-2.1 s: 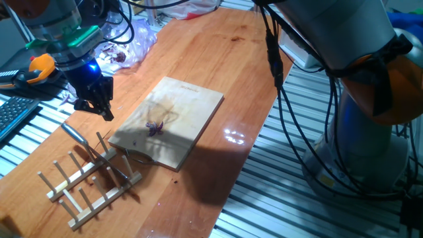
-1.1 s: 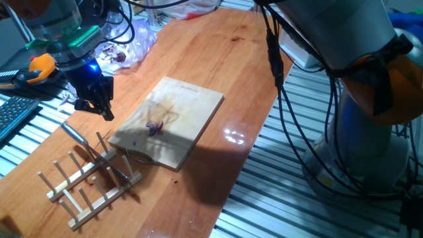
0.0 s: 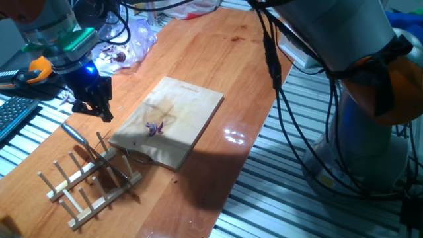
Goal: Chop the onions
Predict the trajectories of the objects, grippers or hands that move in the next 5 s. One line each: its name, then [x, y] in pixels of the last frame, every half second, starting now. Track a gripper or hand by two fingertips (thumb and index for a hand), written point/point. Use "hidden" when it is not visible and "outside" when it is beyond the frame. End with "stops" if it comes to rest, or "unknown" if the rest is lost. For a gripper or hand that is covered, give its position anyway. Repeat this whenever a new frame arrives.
human hand: outside outside outside outside outside outside outside [1, 114]/[7, 110] [0, 115]/[3, 111] outside [8, 112]/[15, 108]
gripper: [107, 119]/[109, 117] [106, 119]/[107, 117] [107, 118]/[107, 118] [110, 115]/[111, 114] [118, 111]/[118, 111] [123, 109]/[123, 109] [123, 110]/[123, 110] [120, 110]/[120, 110] stops

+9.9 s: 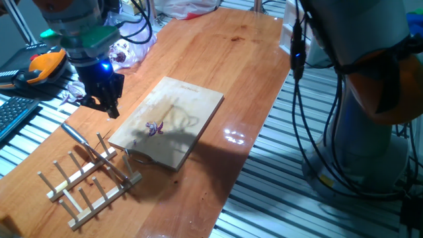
gripper: [113, 116]/[114, 114] [113, 117]/[113, 116] [113, 118]/[113, 118] [127, 109]/[127, 109] [123, 110]/[123, 110] stops

